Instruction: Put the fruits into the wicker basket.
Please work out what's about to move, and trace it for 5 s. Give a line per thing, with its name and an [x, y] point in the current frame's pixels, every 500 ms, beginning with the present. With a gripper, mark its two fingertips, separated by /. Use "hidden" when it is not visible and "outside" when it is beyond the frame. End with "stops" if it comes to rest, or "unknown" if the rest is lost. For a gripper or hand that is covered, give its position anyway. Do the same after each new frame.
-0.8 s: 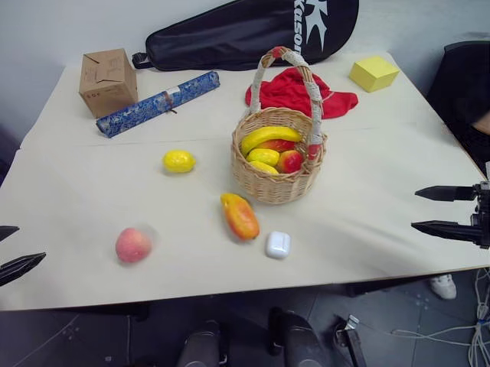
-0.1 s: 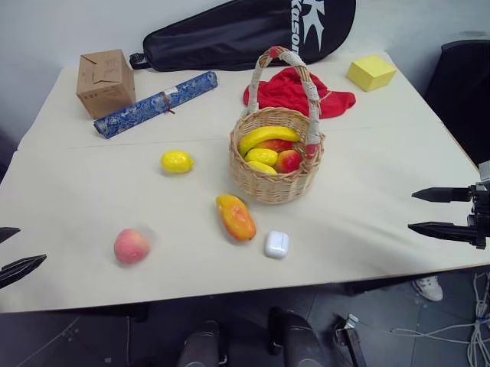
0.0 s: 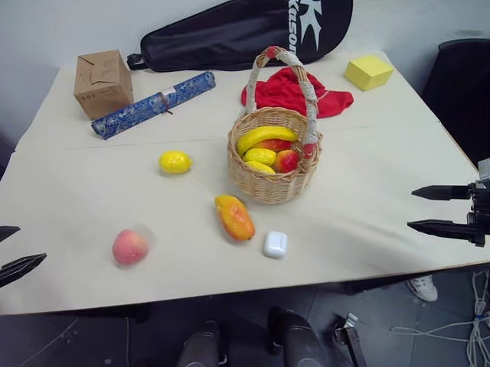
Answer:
white earbud case: [276, 245] [275, 242] [274, 240] [315, 226] [382, 209] [387, 209] hidden [387, 209] [387, 209] [387, 209] hidden
pink peach: [131, 246] [131, 246] [131, 246] [131, 246] [131, 246] [131, 246] [129, 247] [134, 240] [206, 177] [261, 146] [273, 157]
left gripper: [21, 228]/[47, 254] [94, 217]/[109, 252] [167, 207]/[171, 250] [213, 197]/[211, 245] [212, 187]/[215, 231] [144, 205]/[162, 238] [113, 225]/[138, 249] [129, 227]/[155, 246] [207, 171]/[226, 189] [246, 140]/[258, 159] [215, 141]/[225, 164]
right gripper: [411, 193]/[407, 223] [357, 204]/[352, 234] [302, 216]/[298, 246] [313, 214]/[303, 237] [387, 198]/[365, 211] [355, 185]/[349, 215] [311, 181]/[326, 229] [301, 184]/[316, 233] [302, 167]/[302, 209] [309, 147]/[297, 186] [304, 157]/[294, 198]

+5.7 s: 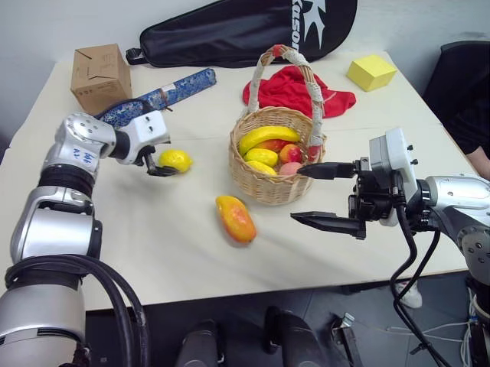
white earbud case: hidden hidden hidden [387, 209] [398, 213] hidden [398, 213] [393, 211] [387, 208] hidden hidden
yellow lemon: [176, 162] [209, 143] [250, 120] [271, 136] [290, 148] [286, 148] [286, 148] [286, 148] [281, 147] [283, 148] [286, 145]
orange mango: [237, 218] [239, 217] [243, 216] [238, 216] [243, 216] [243, 216] [243, 205] [255, 162] [256, 144] [259, 144] [266, 135]
left gripper: [171, 142]/[180, 171] [210, 128]/[219, 156] [251, 104]/[261, 133] [243, 130]/[249, 168] [238, 196]/[225, 235] [255, 207]/[234, 237] [248, 188]/[238, 218] [250, 135]/[250, 171] [247, 106]/[252, 144] [214, 108]/[231, 146] [208, 108]/[227, 144]
right gripper: [296, 171]/[290, 215] [309, 166]/[299, 209] [323, 162]/[308, 204] [339, 159]/[321, 198] [345, 156]/[326, 193] [341, 161]/[322, 197] [341, 158]/[322, 193] [343, 154]/[321, 186] [345, 149]/[320, 177] [318, 136]/[298, 147] [322, 140]/[310, 144]

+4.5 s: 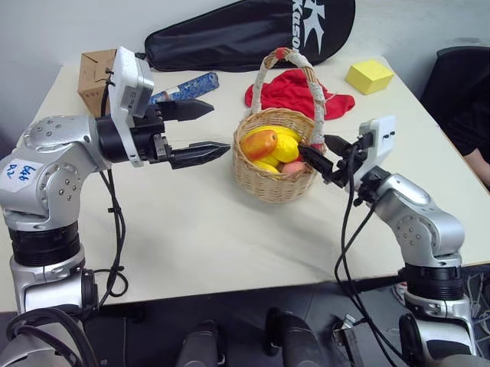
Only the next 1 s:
yellow lemon: [283, 148] [286, 145] [410, 133]
orange mango: [259, 144] [266, 135] [388, 127]
wicker basket: [278, 152] [282, 150] [400, 134]
left gripper: [214, 108]/[231, 146] [208, 108]/[227, 144] [228, 117]/[243, 157]
right gripper: [318, 136]/[298, 147] [322, 140]/[310, 144] [440, 125]/[430, 127]

